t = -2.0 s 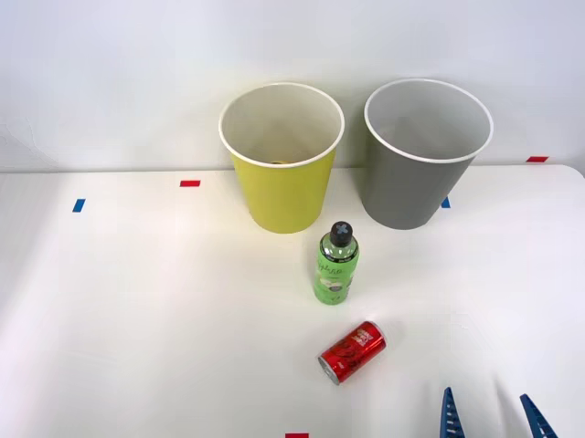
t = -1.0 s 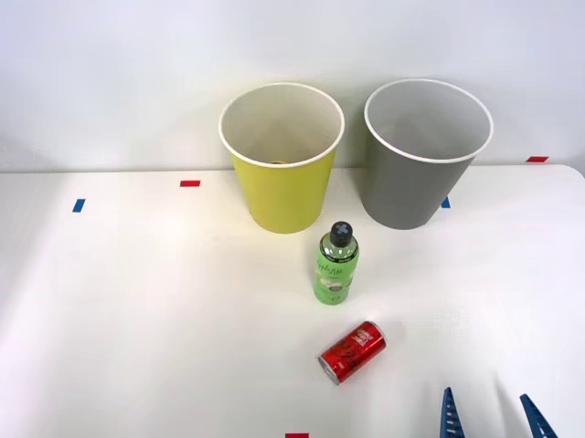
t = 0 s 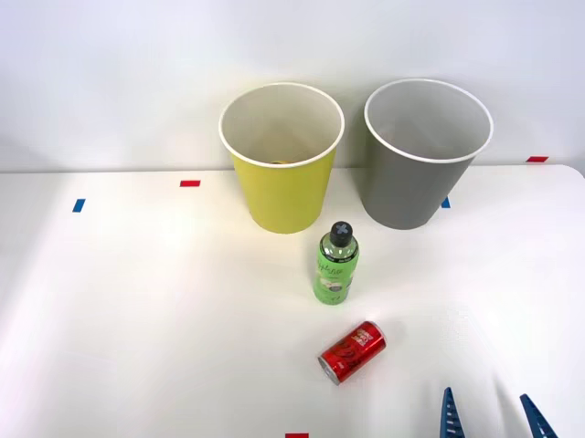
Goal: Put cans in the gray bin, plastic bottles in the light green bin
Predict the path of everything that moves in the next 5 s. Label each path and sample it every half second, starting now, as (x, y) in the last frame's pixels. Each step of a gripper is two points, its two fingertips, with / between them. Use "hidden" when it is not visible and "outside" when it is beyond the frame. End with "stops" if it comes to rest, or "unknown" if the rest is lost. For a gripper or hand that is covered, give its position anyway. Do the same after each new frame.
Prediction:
robot's right gripper: (452, 393)/(522, 399) (450, 396)/(519, 403) (451, 375)/(516, 381) (447, 351)/(509, 359) (441, 330)/(498, 361) (424, 321)/(468, 371) (390, 319)/(424, 377) (371, 320)/(408, 374) (357, 328)/(396, 383) (344, 325)/(381, 378) (345, 325)/(384, 375)

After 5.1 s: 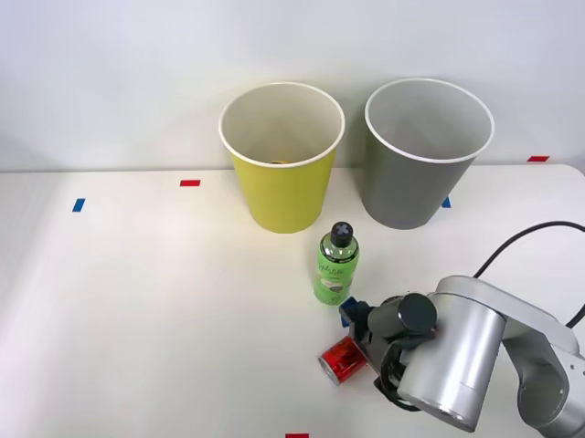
red soda can: (352, 352) (362, 362) (366, 353) (407, 337) (475, 291) (478, 220) (456, 139) (441, 81) (438, 79) (431, 107) (419, 164)
robot's right gripper: (349, 328)/(388, 375) (366, 342)/(374, 351) (371, 337)/(372, 339) (411, 312)/(413, 313) (491, 263)/(493, 263) (484, 196)/(486, 197) (455, 92)/(456, 93) (448, 49)/(450, 50) (451, 47)/(453, 48) (440, 44)/(469, 50) (426, 42)/(485, 53)

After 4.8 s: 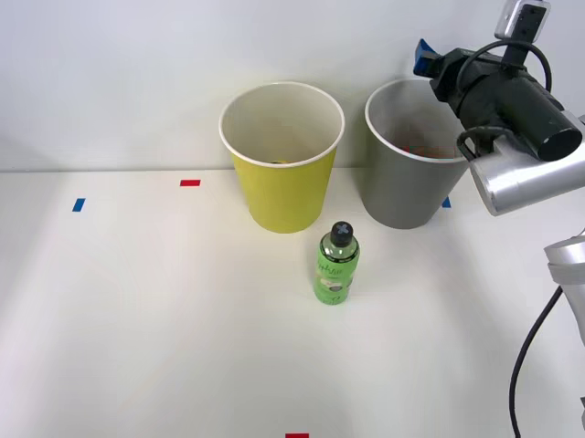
robot's right gripper: (425, 43)/(482, 53) (434, 46)/(498, 55) (459, 95)/(529, 100) (469, 198)/(536, 203) (478, 252)/(543, 266) (475, 268)/(541, 285) (473, 281)/(539, 298) (442, 317)/(509, 321) (419, 350)/(487, 339) (419, 362)/(483, 348) (408, 379)/(470, 359)

